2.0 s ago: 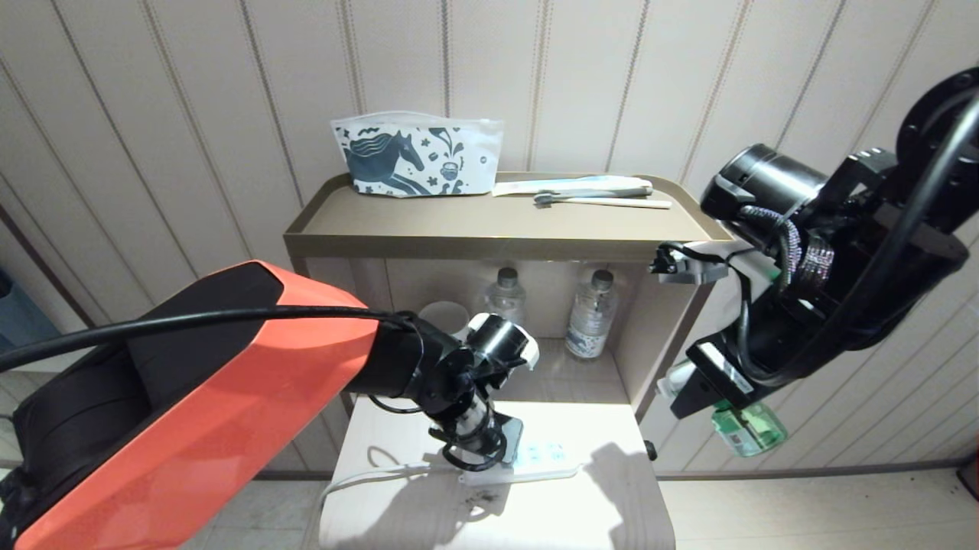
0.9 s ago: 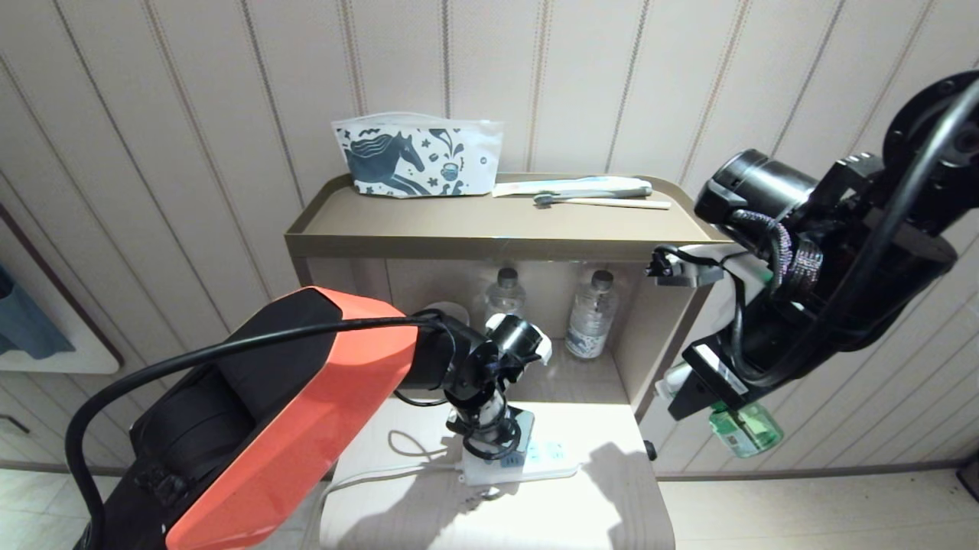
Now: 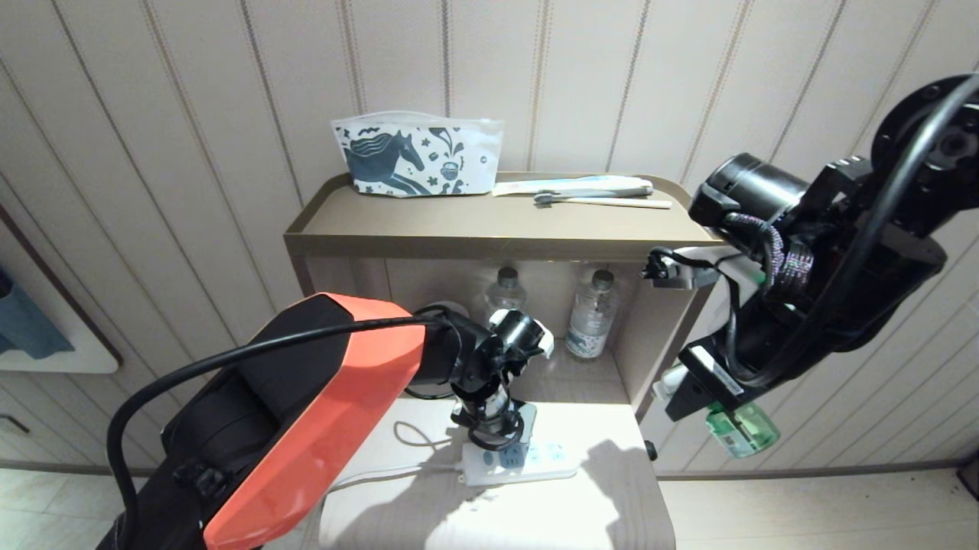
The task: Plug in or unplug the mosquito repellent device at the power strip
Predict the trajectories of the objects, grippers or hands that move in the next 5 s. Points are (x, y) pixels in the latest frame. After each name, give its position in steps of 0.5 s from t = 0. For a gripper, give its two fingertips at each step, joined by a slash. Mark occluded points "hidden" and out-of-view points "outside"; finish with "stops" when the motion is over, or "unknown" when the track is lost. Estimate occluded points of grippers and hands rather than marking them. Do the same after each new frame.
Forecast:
green mosquito repellent device: (720, 409) (719, 411) (719, 411) (716, 412) (716, 414) (723, 415) (735, 417) (733, 435) (707, 455) (679, 477) (682, 475)
white power strip: (519, 461) (520, 473) (522, 500) stops
robot's left gripper: (509, 436)/(510, 437) (504, 449)/(505, 450) (518, 475)/(519, 476) (508, 441)/(510, 441) (475, 445)/(477, 445) (386, 462)/(388, 462) (193, 500)/(196, 499) outside outside outside outside
robot's right gripper: (673, 418)/(710, 399) (672, 419)/(709, 400) (671, 419)/(708, 400) (670, 421)/(707, 402) (670, 421)/(707, 402) (675, 423)/(712, 402) (684, 422)/(721, 400) (682, 444)/(717, 417) (662, 461)/(698, 434) (622, 494)/(657, 464) (623, 498)/(658, 468)

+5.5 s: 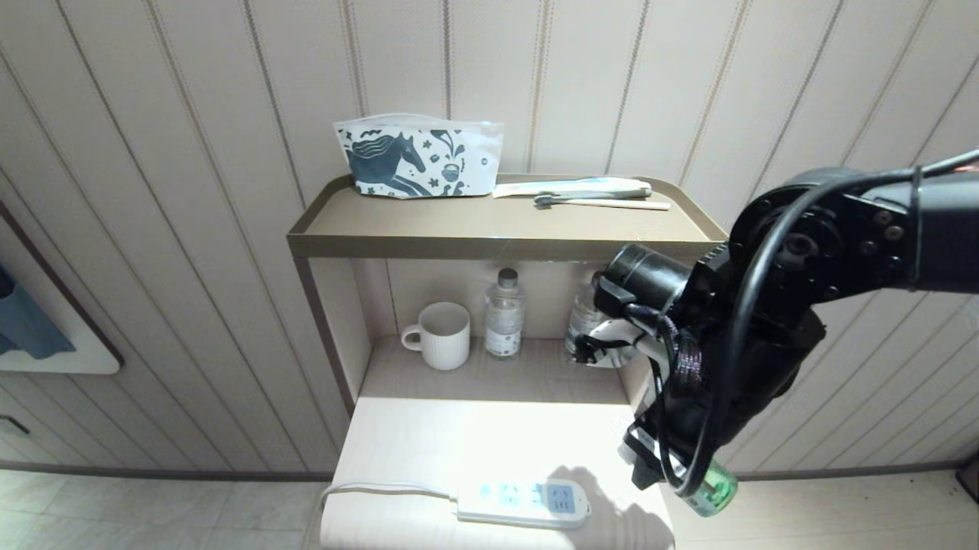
green mosquito repellent device: (685, 472) (682, 491) (678, 509) (681, 513) (675, 511) (666, 508) (654, 506) (624, 510) (604, 511) (591, 509) (589, 507)
robot's right gripper: (640, 487)/(671, 453) (618, 510)/(655, 479) (620, 522)/(661, 491) (623, 521)/(665, 491) (616, 513)/(659, 483) (606, 517)/(649, 484) (596, 533)/(641, 500) (570, 539)/(618, 514) (567, 525)/(614, 508) (550, 516)/(597, 505) (548, 514)/(593, 505)

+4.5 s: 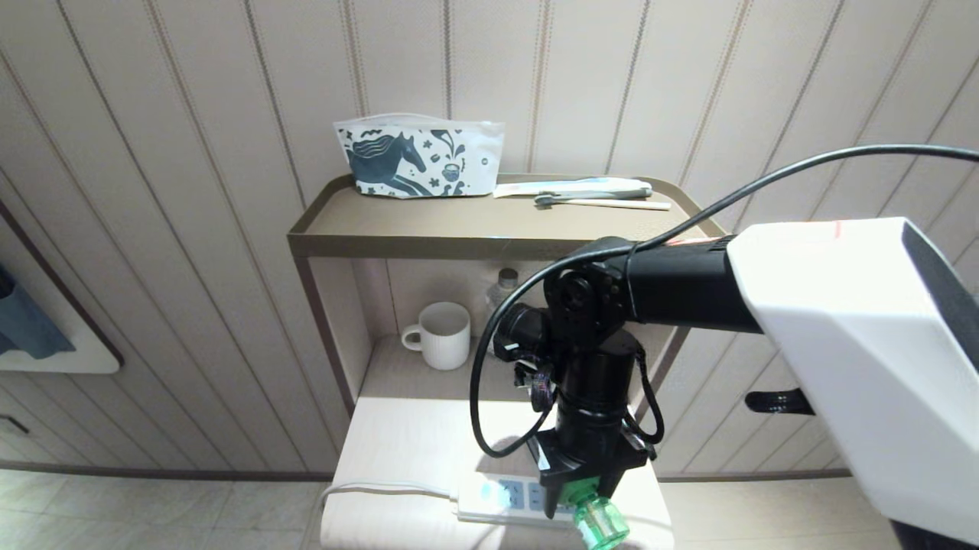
green mosquito repellent device: (590, 509) (589, 507) (587, 505) (585, 505) (584, 509) (586, 507) (591, 504) (601, 506) (614, 511) (630, 517) (620, 526)
robot's right gripper: (550, 516)/(597, 505) (546, 513)/(592, 505) (547, 511)/(592, 504) (550, 510)/(594, 504) (549, 512)/(593, 506) (548, 514)/(592, 508) (553, 508)/(598, 503) (562, 508)/(610, 502) (571, 512)/(620, 506) (587, 519)/(639, 515) (581, 533)/(633, 531)

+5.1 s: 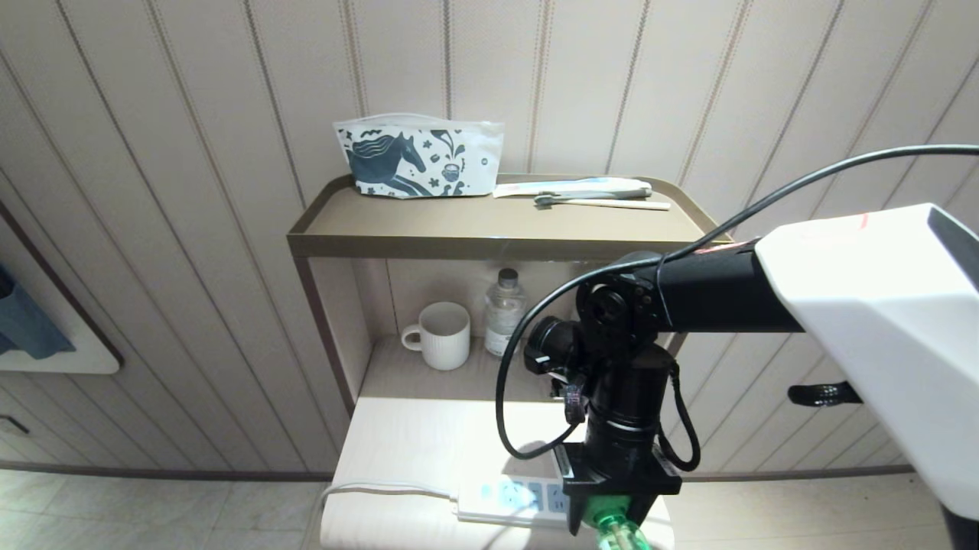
green mosquito repellent device: (615, 529) (599, 531) (589, 530) (586, 524) (579, 517) (577, 512) (584, 513) (583, 512) (576, 507) (569, 502) (574, 513)
robot's right gripper: (573, 531)/(624, 530) (554, 524)/(603, 524) (551, 533)/(598, 532) (548, 528)/(595, 526) (542, 516)/(588, 516) (540, 511)/(584, 511) (547, 510)/(592, 511) (547, 509)/(592, 511) (541, 507)/(585, 509) (534, 498)/(578, 501) (539, 508)/(583, 510)

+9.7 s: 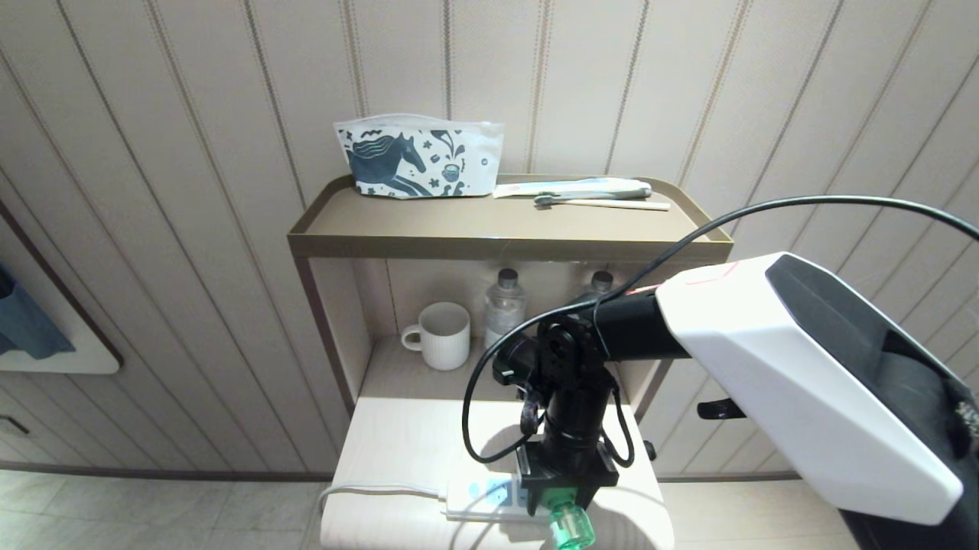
green mosquito repellent device: (566, 518) (561, 501) stops
robot's right gripper: (532, 512)/(574, 510) (528, 498)/(570, 497) (515, 496)/(578, 495) (522, 477)/(597, 472) (555, 470)/(623, 462) (666, 450)/(669, 450) (842, 373)/(846, 373) outside outside outside outside

